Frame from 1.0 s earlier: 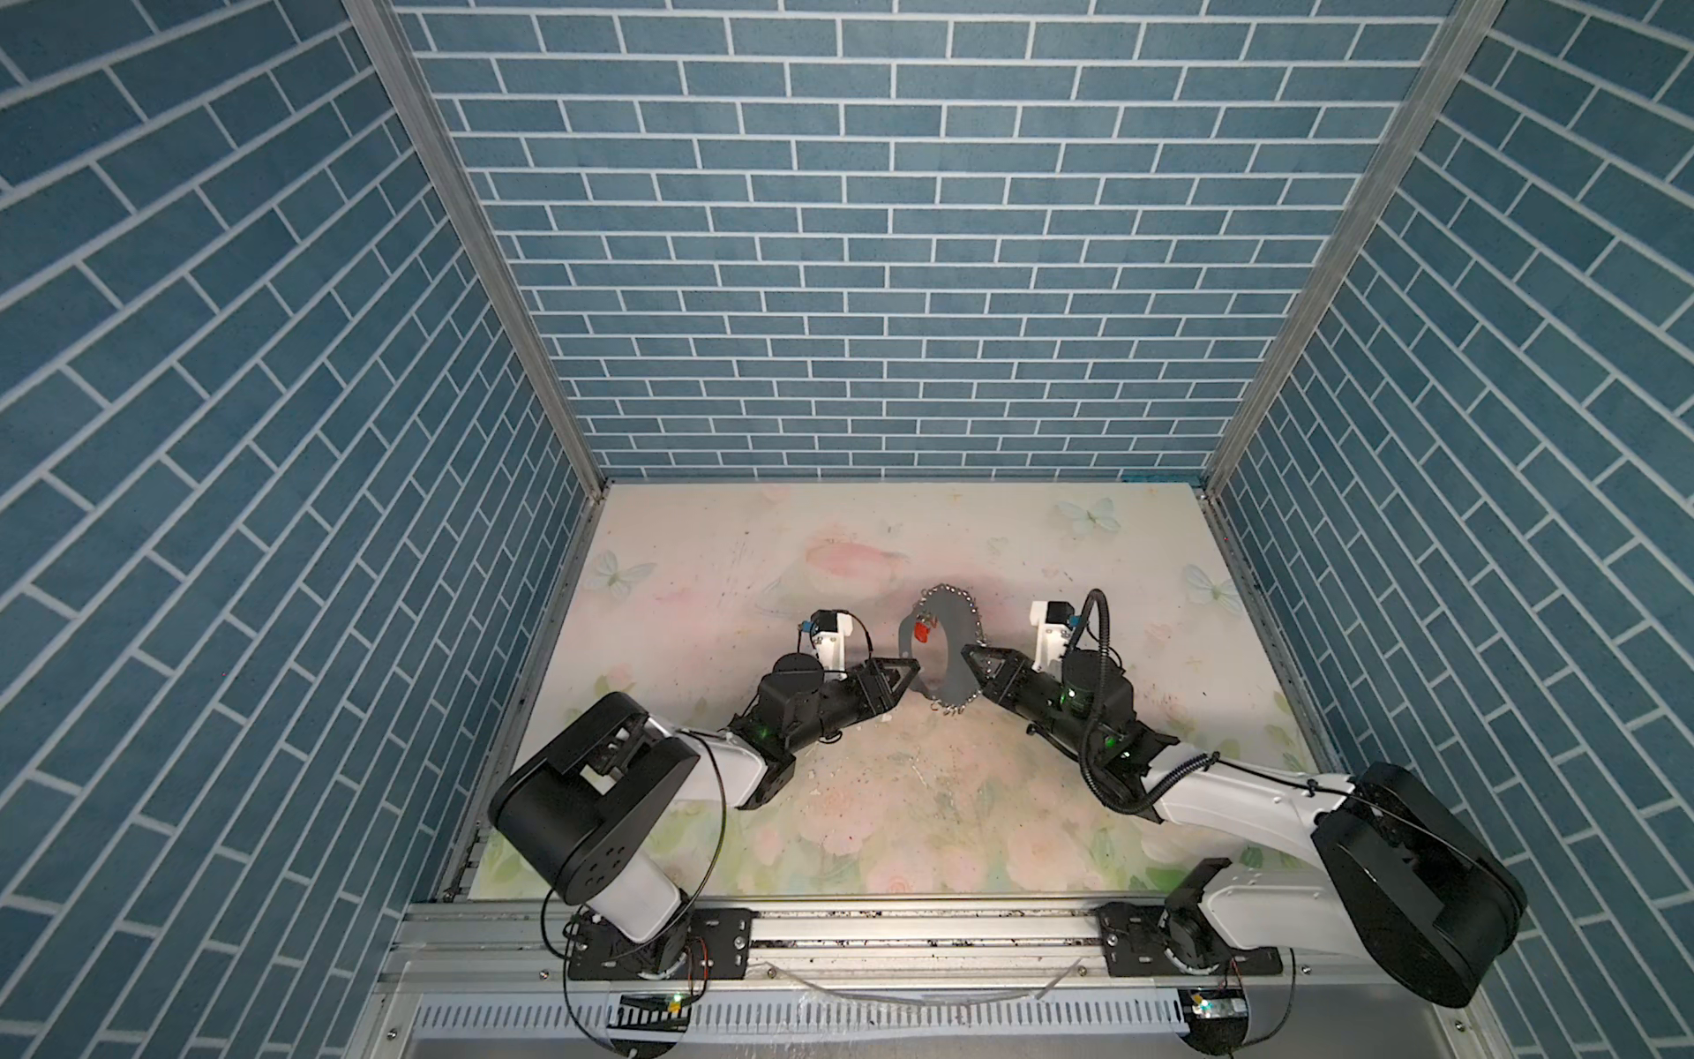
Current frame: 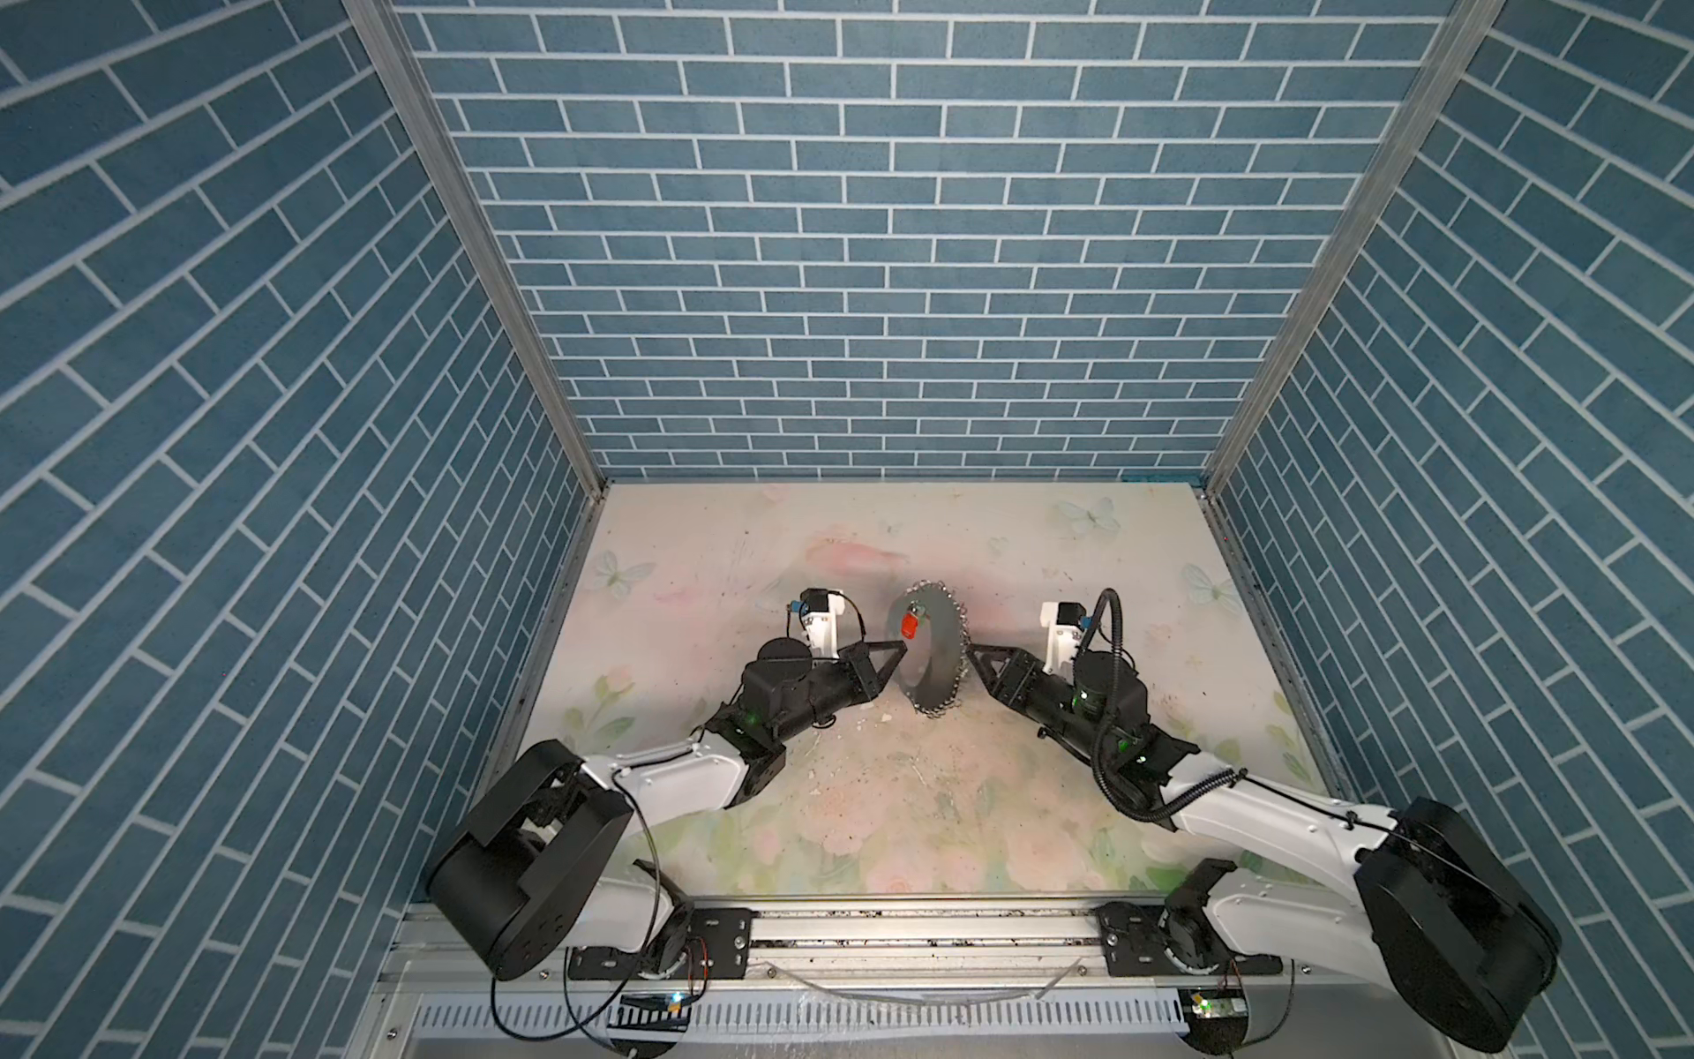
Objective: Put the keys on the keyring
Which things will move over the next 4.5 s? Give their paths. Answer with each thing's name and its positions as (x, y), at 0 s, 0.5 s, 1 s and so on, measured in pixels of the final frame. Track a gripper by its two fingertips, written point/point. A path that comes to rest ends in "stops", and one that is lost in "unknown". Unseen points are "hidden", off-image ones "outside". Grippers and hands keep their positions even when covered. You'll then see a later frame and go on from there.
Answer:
grey keyring plate with colorful keys: (929, 646) (905, 654) (916, 665) (939, 637) (965, 680) (967, 709) stops
robot's left gripper: (903, 645)/(904, 645) (887, 640)/(888, 641) (901, 643)/(901, 644) (899, 576)/(900, 577) (970, 686)/(970, 687) (943, 698)/(958, 766) (708, 611)/(770, 629) (669, 622)/(733, 631) (647, 622)/(713, 618) (650, 622)/(716, 618)
robot's right gripper: (970, 648)/(982, 656) (1000, 673)/(1036, 680) (1064, 658)/(1117, 653) (1084, 664)/(1139, 661) (1100, 663)/(1156, 663) (1138, 662)/(1204, 673) (1129, 635)/(1197, 639) (1118, 629)/(1181, 629) (1133, 629)/(1197, 638) (1133, 629)/(1197, 638)

